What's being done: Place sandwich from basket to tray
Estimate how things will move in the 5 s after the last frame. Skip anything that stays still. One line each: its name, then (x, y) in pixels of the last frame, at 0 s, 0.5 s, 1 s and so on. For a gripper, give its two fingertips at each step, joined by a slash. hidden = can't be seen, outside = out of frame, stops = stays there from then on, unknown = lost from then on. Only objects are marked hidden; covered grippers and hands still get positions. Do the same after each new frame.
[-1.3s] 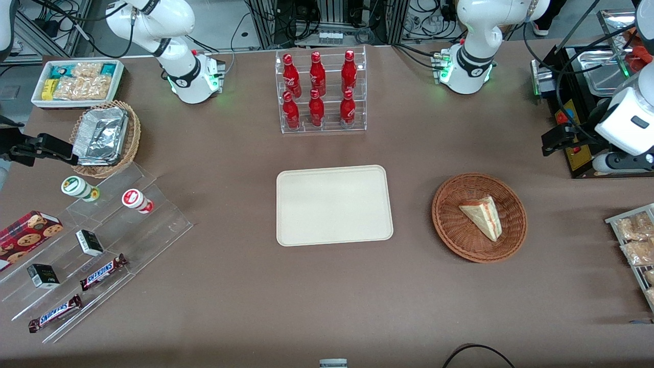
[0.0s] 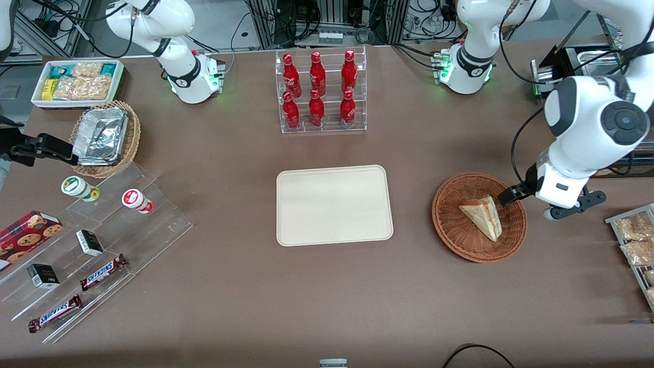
triangular sandwich: (483, 217) (483, 217) (483, 217) (483, 217) (483, 217) (472, 211) (442, 205) (385, 205) (367, 206) (348, 207) (331, 209)
gripper: (504, 203)/(533, 191) (493, 209)/(514, 191) (485, 212)/(505, 195) (476, 216)/(495, 200) (476, 216)/(488, 206) (491, 204)/(499, 199) (436, 194)/(442, 192) (370, 188)/(376, 186) (335, 199)/(340, 198) (330, 202)/(335, 201) (324, 200)/(337, 199)

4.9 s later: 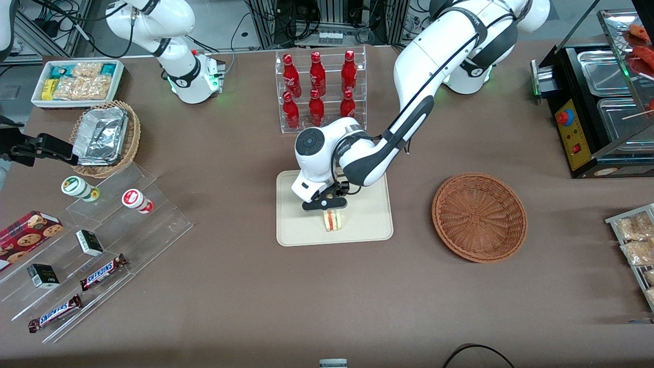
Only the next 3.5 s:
gripper: (325, 200)/(336, 199) (314, 199)/(343, 194) (355, 201)/(386, 187) (430, 186)/(467, 175) (495, 169)/(535, 165) (520, 169)/(559, 167) (524, 174)/(563, 171) (529, 165)/(569, 163)

